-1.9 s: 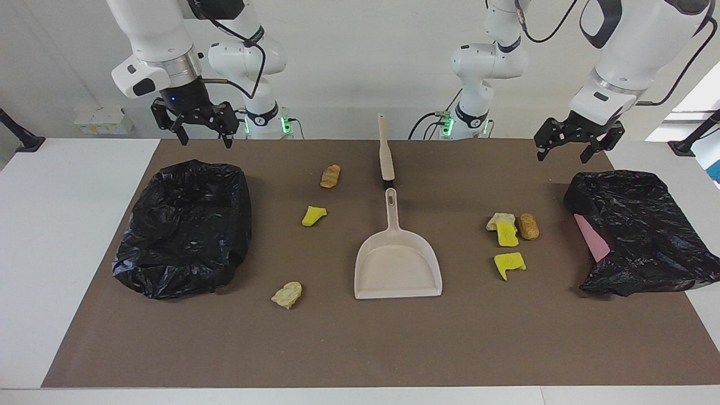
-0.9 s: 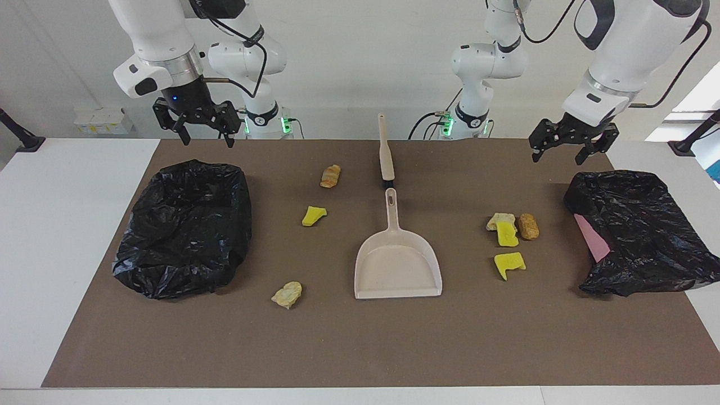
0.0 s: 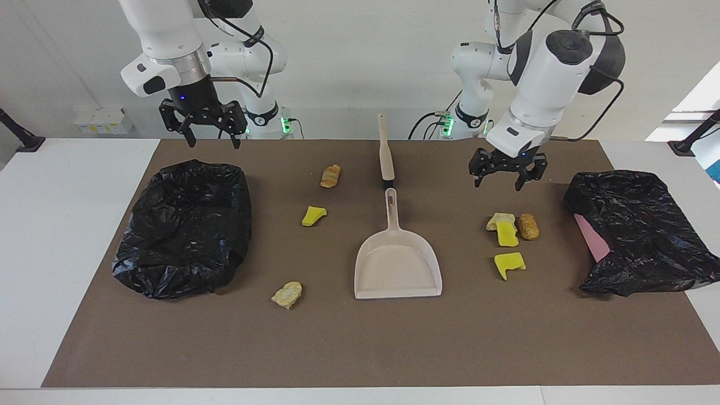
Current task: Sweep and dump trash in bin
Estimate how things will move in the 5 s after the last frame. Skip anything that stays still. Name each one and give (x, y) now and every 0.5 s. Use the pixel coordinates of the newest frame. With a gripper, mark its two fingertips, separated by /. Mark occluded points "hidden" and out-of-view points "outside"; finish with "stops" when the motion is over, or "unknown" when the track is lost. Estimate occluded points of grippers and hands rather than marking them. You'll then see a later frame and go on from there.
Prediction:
beige hand brush with black bristles: (386, 155) (386, 155) (386, 155) (386, 155) (386, 155) (386, 155) hidden (382, 155) (384, 156) (423, 187) (438, 196)
robot's left gripper: (440, 197)/(476, 199) (406, 203)/(438, 204) (406, 176)/(435, 179) (398, 155)/(425, 157) (373, 142)/(399, 145) (365, 133)/(390, 136) (369, 135)/(389, 137) (377, 140)/(384, 141) (391, 153)/(399, 153) (418, 169)/(426, 168) (440, 172)/(448, 174)
robot's right gripper: (224, 160)/(264, 161) (288, 198)/(325, 199) (332, 210)/(366, 210) (374, 224)/(407, 223) (385, 220)/(413, 218) (384, 222)/(406, 220) (383, 218)/(402, 217) (381, 212)/(399, 212) (384, 211)/(394, 211) (381, 207)/(391, 205) (355, 222)/(363, 216)

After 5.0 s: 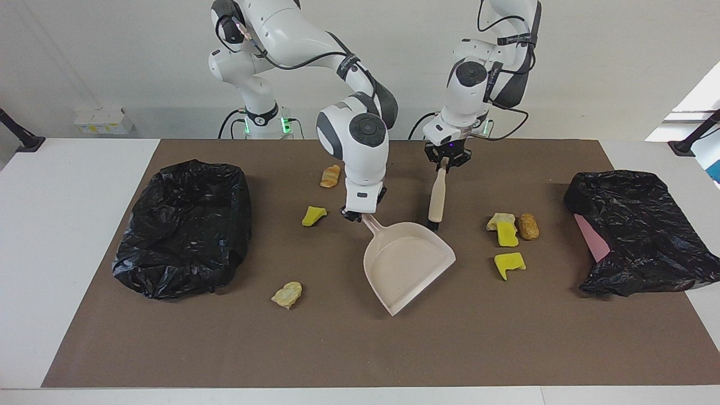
beige dustpan: (405, 260) (397, 249) (393, 242) (397, 238) stops
beige hand brush with black bristles: (438, 196) (466, 204) (526, 218) (574, 218) (577, 219) (547, 230) (543, 230) (535, 222) (517, 219) (462, 219) (427, 218)
yellow sponge scrap: (506, 233) (506, 233) hidden (551, 242) (549, 237) (527, 240) (523, 240) (521, 238) (508, 237) (451, 237) (414, 235)
notched yellow sponge scrap: (510, 264) (510, 264) (510, 264) (510, 264) (510, 264) (510, 264) (509, 264) (509, 264) (508, 264) (475, 273) (470, 275)
brown bread roll: (528, 226) (528, 226) hidden (530, 227) (527, 227) (514, 227) (508, 228) (506, 228) (495, 227) (439, 225) (400, 229)
pale bread chunk: (501, 222) (501, 222) (501, 222) (501, 222) (499, 221) (490, 217) (485, 215) (484, 215) (478, 214) (456, 208) (452, 207)
robot's left gripper: (440, 172)/(448, 174) (464, 178)/(473, 180) (510, 191)/(519, 191) (559, 193)/(568, 193) (553, 202)/(562, 202) (524, 209)/(532, 209) (539, 198)/(547, 197) (520, 195)/(527, 195) (482, 196)/(489, 196) (430, 197)/(437, 197) (411, 194)/(418, 195)
robot's right gripper: (355, 222)/(363, 216) (340, 233)/(344, 225) (337, 236)/(338, 227) (343, 233)/(344, 224) stops

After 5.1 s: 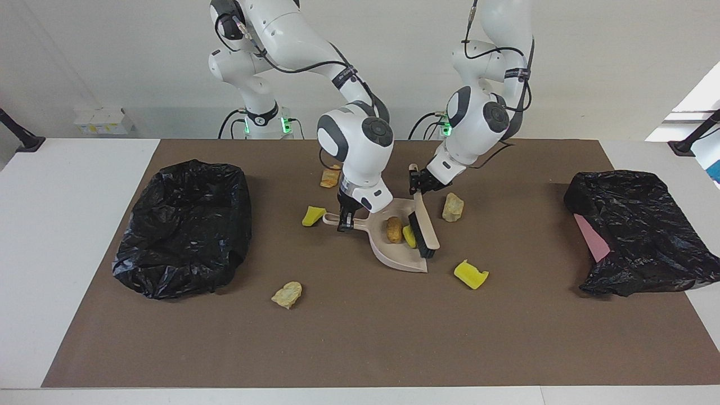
beige hand brush with black bristles: (423, 218) (466, 235) (494, 249) (500, 269) (454, 249) (416, 238) (409, 250) (436, 263) (458, 243) (467, 220) (471, 197)
yellow sponge scrap: (409, 235) (455, 255) (481, 270) (486, 286) (442, 265) (403, 250) (392, 249) (403, 254) (405, 255) stops
notched yellow sponge scrap: (470, 275) (470, 275) (468, 275) (468, 273) (427, 254) (392, 240) (385, 234) (392, 235) stops
brown bread roll: (395, 230) (395, 230) (395, 230) (395, 230) (393, 229) (388, 224) (384, 219) stops
robot's left gripper: (413, 195)/(421, 196) (450, 213)/(456, 213) (482, 229)/(489, 228) (485, 242)/(493, 242) (444, 219)/(452, 220) (404, 204)/(411, 206) (398, 222)/(405, 224) (417, 238)/(424, 238) (442, 211)/(450, 211) (460, 188)/(468, 186) (457, 167)/(464, 164)

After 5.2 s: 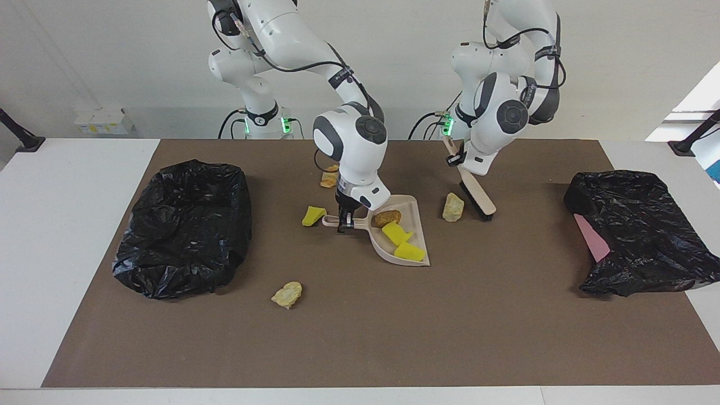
beige dustpan: (394, 230) (394, 230) (394, 230) (394, 230) (358, 229) (305, 219) (280, 216) (227, 210) (175, 205) (171, 212) (162, 213)
beige hand brush with black bristles: (474, 187) (446, 195) (424, 203) (448, 212) (434, 202) (414, 187) (409, 183) (408, 181) stops
yellow sponge scrap: (409, 252) (407, 249) (405, 247) (405, 247) (371, 248) (317, 240) (292, 236) (237, 231) (182, 227) (177, 234) (163, 237)
notched yellow sponge scrap: (396, 233) (390, 235) (385, 236) (385, 236) (348, 236) (295, 228) (270, 224) (216, 216) (164, 209) (161, 214) (152, 214)
brown bread roll: (387, 218) (387, 218) (386, 218) (385, 218) (350, 217) (300, 208) (276, 203) (226, 196) (180, 191) (198, 200) (191, 204)
pale bread chunk: (452, 207) (427, 216) (406, 223) (406, 223) (374, 223) (325, 214) (300, 210) (248, 204) (201, 202) (217, 218) (212, 223)
robot's left gripper: (447, 164)/(454, 161) (418, 176)/(425, 174) (413, 181)/(420, 181) (440, 191)/(447, 191) (420, 181)/(428, 180) (396, 162)/(403, 160) (395, 165)/(407, 163) (403, 181)/(430, 177) (445, 191)/(475, 190) (494, 192)/(527, 192) (534, 181)/(571, 181)
robot's right gripper: (341, 232)/(340, 224) (341, 232)/(340, 223) (341, 232)/(340, 223) (341, 232)/(340, 223) (308, 231)/(308, 222) (234, 219)/(237, 210) (158, 210)/(164, 201) (116, 196)/(122, 187) (101, 189)/(107, 180) (101, 183)/(108, 175) (97, 176)/(107, 168)

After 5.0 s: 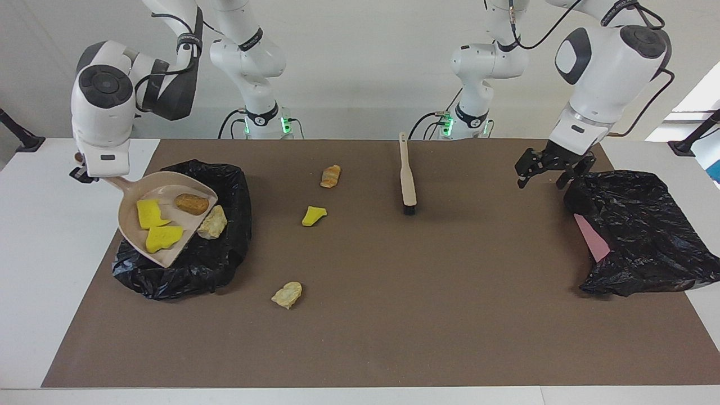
beige dustpan: (162, 213) (161, 208) (156, 201) (150, 191) (148, 187) (145, 187) (190, 203) (247, 230) (311, 260) (359, 274) (402, 282)
yellow sponge scrap: (163, 237) (156, 235) (157, 232) (166, 235) (175, 245) stops
notched yellow sponge scrap: (152, 214) (151, 209) (151, 205) (163, 207) (181, 219) (174, 227) hidden (171, 227) stops
brown bread roll: (191, 204) (202, 211) (203, 214) (198, 204) (207, 193) (207, 192) hidden hidden (207, 192) stops
robot's left gripper: (534, 181)/(570, 181) (543, 162)/(581, 161) (546, 161)/(584, 161) (546, 159)/(586, 161) stops
robot's right gripper: (97, 176)/(107, 168) (99, 162)/(110, 154) (89, 143)/(101, 136) (88, 139)/(100, 131) (81, 136)/(92, 127) (78, 131)/(90, 122) (130, 143)/(142, 136) (202, 169)/(215, 165) (291, 198)/(303, 197) (362, 220)/(373, 220) (401, 227)/(411, 227)

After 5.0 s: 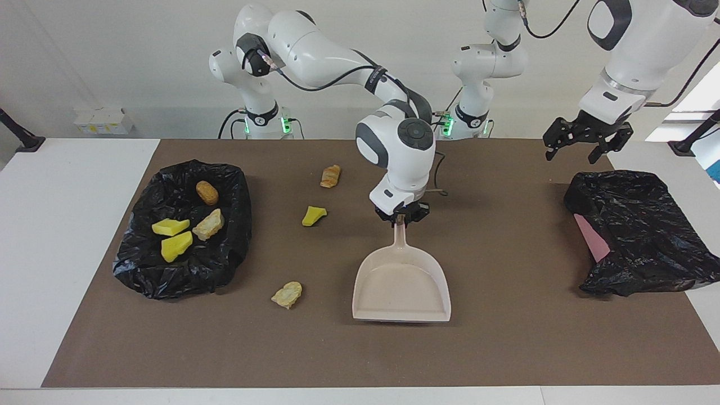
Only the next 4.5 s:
beige dustpan: (402, 282) (421, 279) (421, 279) (421, 279) (421, 279) (421, 279) (421, 279) (421, 279) (426, 277) (432, 259)
beige hand brush with black bristles: hidden hidden (407, 178) (407, 178) (407, 178) (407, 178) (404, 175) (388, 163) (350, 153) (330, 155)
robot's left gripper: (551, 158)/(591, 160) (553, 158)/(593, 161) (537, 174)/(578, 179) (501, 200)/(541, 209) (449, 215)/(485, 224) (419, 224)/(452, 230) (404, 224)/(435, 228) (412, 228)/(423, 229) (423, 226)/(433, 229) (456, 205)/(467, 210)
robot's right gripper: (400, 227)/(411, 227) (408, 228)/(418, 228) (411, 198)/(430, 198) (406, 152)/(426, 152) (394, 149)/(412, 148) (397, 150)/(409, 150) (402, 147)/(410, 147) (376, 127)/(383, 128) (353, 120)/(359, 124) (355, 128)/(360, 133)

